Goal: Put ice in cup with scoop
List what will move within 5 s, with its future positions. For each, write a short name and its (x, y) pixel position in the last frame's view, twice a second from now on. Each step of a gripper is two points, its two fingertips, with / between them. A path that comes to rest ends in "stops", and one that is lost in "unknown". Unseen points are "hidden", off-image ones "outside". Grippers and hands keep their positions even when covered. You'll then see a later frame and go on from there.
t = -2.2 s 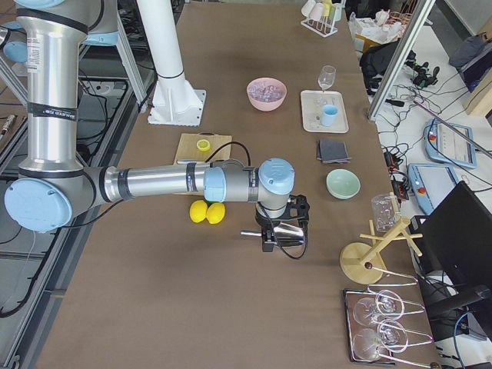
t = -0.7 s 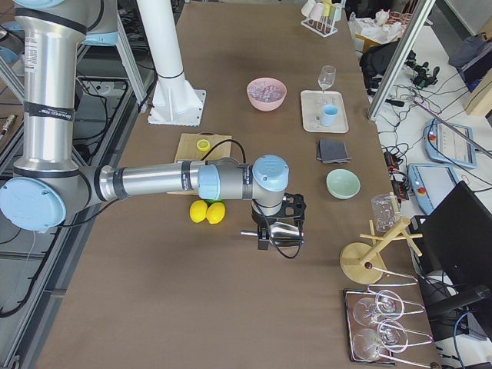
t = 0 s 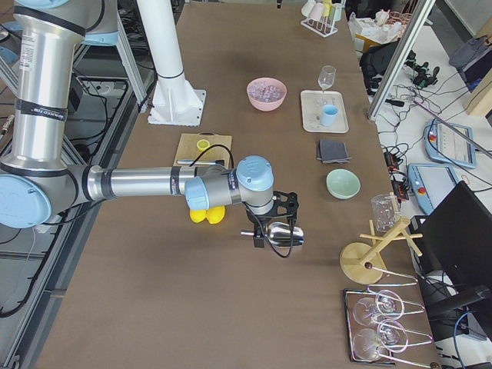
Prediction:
metal scoop: (280, 234) (280, 234) (280, 234) (280, 234) (280, 234) (280, 234) (280, 234) (280, 234) (280, 234) (280, 225) (279, 210)
robot's left gripper: (280, 2)/(278, 10) (282, 9)/(276, 15) (282, 23)/(270, 26) (280, 38)/(266, 39) (274, 53)/(259, 52) (270, 64)/(254, 62) (266, 71)/(250, 70) (264, 75)/(248, 73) (267, 75)/(252, 74) (268, 77)/(253, 77) (269, 78)/(254, 78)
robot's right gripper: (264, 217)/(261, 242) (263, 217)/(261, 242) (258, 216)/(256, 240) (256, 216)/(256, 238) (253, 222)/(253, 244) (252, 222)/(252, 241) (252, 222)/(252, 239) (251, 224)/(251, 239) (250, 226)/(250, 240) (249, 231)/(249, 236) (249, 224)/(249, 229)

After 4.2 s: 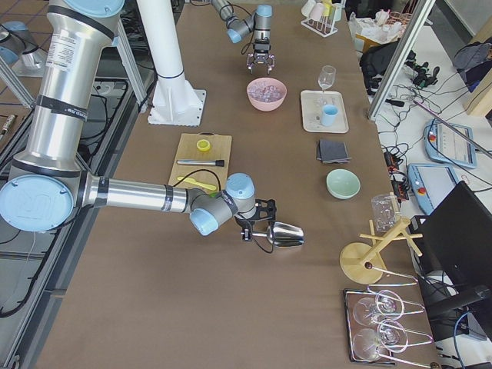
metal scoop: (280, 234) (280, 219) (279, 204) (280, 188) (281, 173) (282, 159) (281, 149) (280, 138) (278, 125) (274, 110) (271, 95)
robot's right gripper: (250, 227)/(249, 239) (249, 231)/(249, 236) (248, 213)/(249, 218) (251, 192)/(253, 197) (255, 184)/(259, 187) (261, 172)/(265, 175) (264, 166)/(269, 168) (268, 152)/(274, 153) (270, 135)/(275, 136) (269, 112)/(274, 113) (266, 101)/(270, 102)

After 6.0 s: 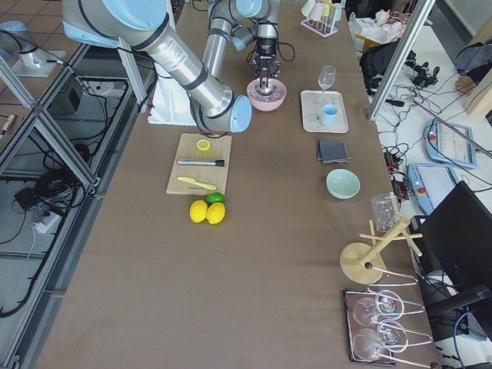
robot's right gripper: (261, 89)/(266, 89) (262, 90)/(267, 90) (263, 93)/(268, 94) (264, 96)/(268, 96) (265, 97)/(269, 97) (265, 97)/(269, 97) (265, 100)/(269, 100) (265, 106)/(269, 106) (265, 108)/(269, 108) (263, 109)/(267, 109) (260, 108)/(264, 108)

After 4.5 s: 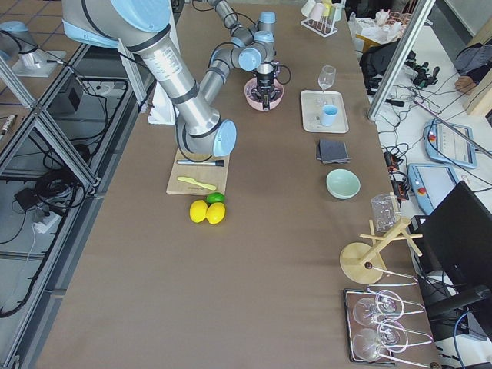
metal scoop: (268, 95) (266, 94) (266, 95) (268, 97) (280, 102) (293, 108) (307, 112) (322, 110) (329, 109) stops
robot's left gripper: (274, 82)/(258, 82) (273, 82)/(258, 82) (273, 82)/(258, 82) (273, 82)/(258, 82) (273, 82)/(258, 82) (274, 81)/(258, 82) (273, 72)/(257, 72) (273, 59)/(258, 60) (279, 35)/(265, 38) (278, 14)/(268, 18) (277, 0)/(272, 5)
robot's right gripper: (263, 109)/(268, 109) (260, 108)/(264, 108) (258, 107)/(262, 108) (260, 109)/(264, 109) (264, 109)/(268, 110) (276, 119)/(280, 121) (291, 120)/(295, 123) (306, 116)/(309, 119) (312, 114)/(315, 117) stops

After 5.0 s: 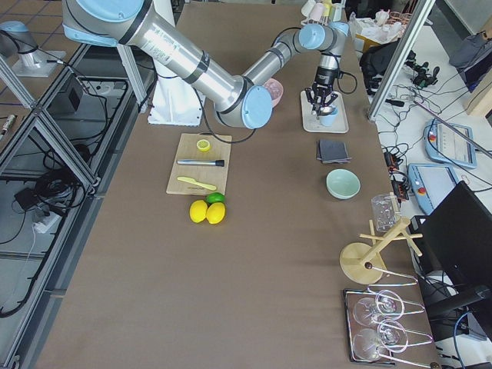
metal scoop: (327, 110) (327, 110) (327, 109) (328, 108) (323, 119) (310, 145) (300, 183) (295, 212) (294, 224) (293, 236) (292, 239)
robot's right gripper: (312, 115)/(317, 116) (313, 114)/(318, 115) (316, 115)/(321, 115) (319, 111)/(323, 112) (315, 119)/(319, 120) (290, 145)/(294, 148) (266, 189)/(267, 193) (262, 221)/(261, 226) (260, 230)/(260, 235) (260, 233)/(260, 238) (261, 227)/(260, 242)

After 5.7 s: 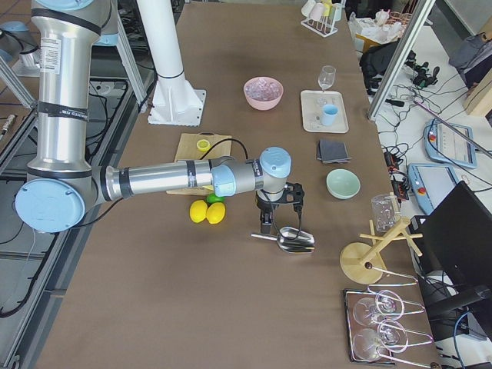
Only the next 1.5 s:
robot's right gripper: (264, 208)/(263, 230) (263, 222)/(267, 248) (269, 234)/(274, 261) (269, 235)/(274, 262)

